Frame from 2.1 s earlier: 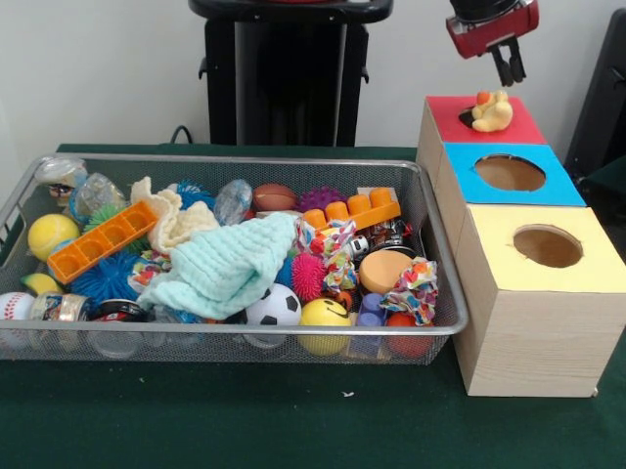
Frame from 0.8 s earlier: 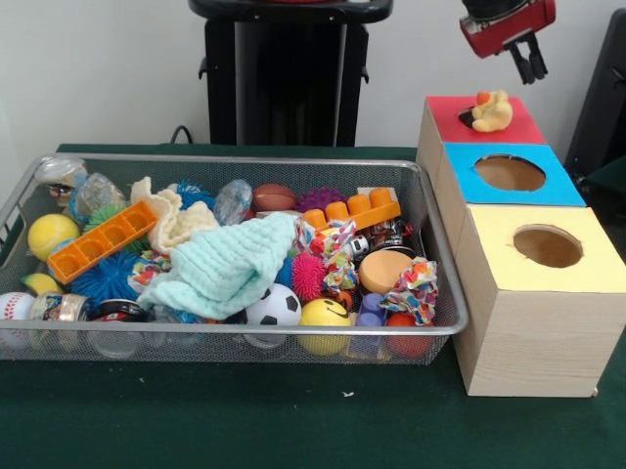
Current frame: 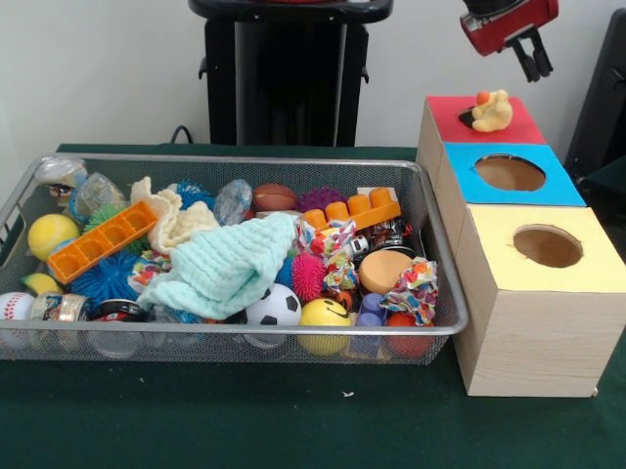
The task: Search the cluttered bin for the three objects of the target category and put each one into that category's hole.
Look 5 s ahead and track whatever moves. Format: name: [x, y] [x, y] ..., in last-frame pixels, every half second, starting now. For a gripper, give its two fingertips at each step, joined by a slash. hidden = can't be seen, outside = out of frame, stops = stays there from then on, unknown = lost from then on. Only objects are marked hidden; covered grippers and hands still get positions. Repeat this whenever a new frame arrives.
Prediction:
gripper: [536, 76]/[536, 76] [539, 78]/[539, 78] [544, 85]/[544, 85] [539, 100]/[539, 100] [525, 109]/[525, 109] [519, 118]/[519, 118] [508, 123]/[508, 123] [506, 122]/[506, 122] [505, 120]/[505, 120] [513, 112]/[513, 112] [524, 104]/[524, 104]

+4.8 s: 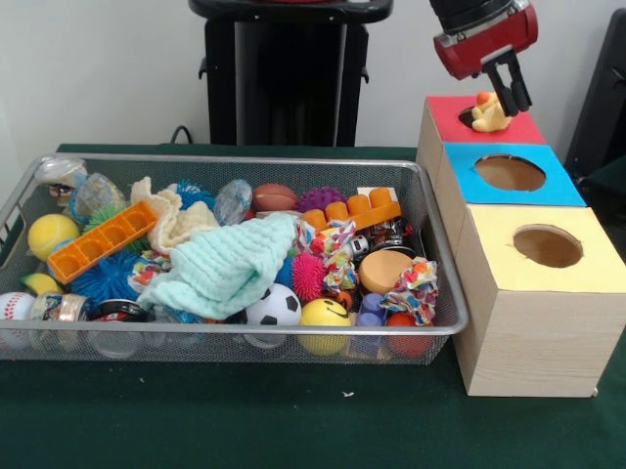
gripper: [516, 110]/[516, 110] [523, 102]/[523, 102] [513, 90]/[513, 90] [511, 88]/[511, 88] [511, 92]/[511, 92] [509, 95]/[509, 95] [491, 99]/[491, 99] [488, 99]/[488, 99] [486, 101]/[486, 101] stops

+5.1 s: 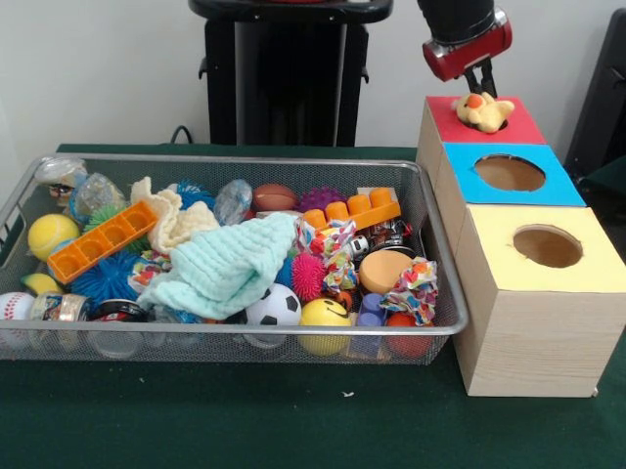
gripper: [483, 103]/[483, 103] [483, 103]/[483, 103] [484, 103]/[484, 103] [479, 101]/[479, 101] [466, 91]/[466, 91] [467, 87]/[467, 87] [468, 77]/[468, 77] [475, 56]/[475, 56] [488, 57]/[488, 57] [505, 76]/[505, 76] [515, 83]/[515, 83]

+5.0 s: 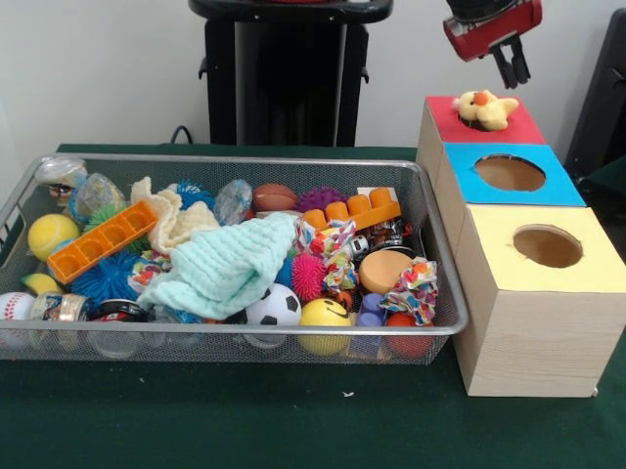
gripper: [514, 83]/[514, 83] [509, 86]/[509, 86] [496, 89]/[496, 89] [483, 94]/[483, 94] [477, 101]/[477, 101] [477, 102]/[477, 102] [476, 102]/[476, 102] [461, 102]/[461, 102] [451, 90]/[451, 90] [458, 84]/[458, 84] [482, 75]/[482, 75]

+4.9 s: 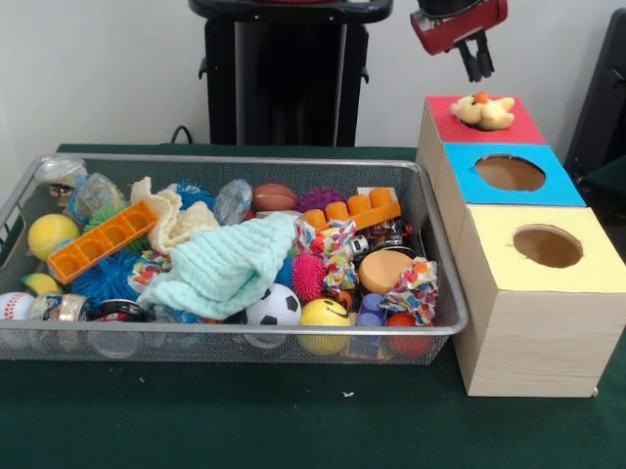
gripper: [479, 76]/[479, 76] [492, 72]/[492, 72] [503, 77]/[503, 77] [515, 94]/[515, 94] [514, 95]/[514, 95] [511, 96]/[511, 96] [498, 98]/[498, 98] [492, 110]/[492, 110] [492, 125]/[492, 125] [485, 146]/[485, 146] [482, 149]/[482, 149]

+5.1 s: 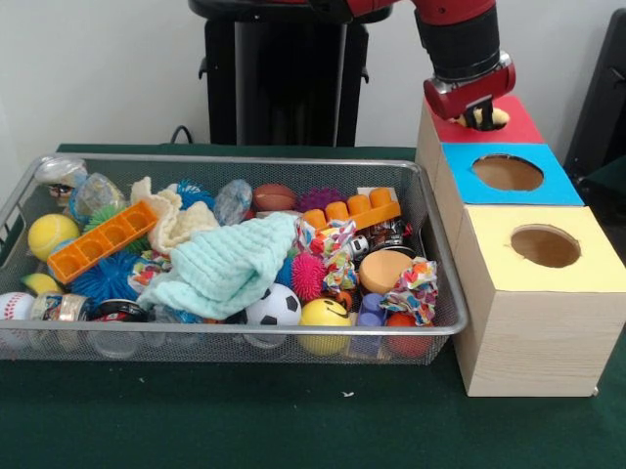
gripper: [482, 147]/[482, 147] [472, 112]/[472, 112] [464, 97]/[464, 97] [474, 92]/[474, 92] [483, 91]/[483, 91] [493, 97]/[493, 97] [489, 105]/[489, 105] [484, 115]/[484, 115] [471, 121]/[471, 121] [470, 122]/[470, 122] [456, 100]/[456, 100]

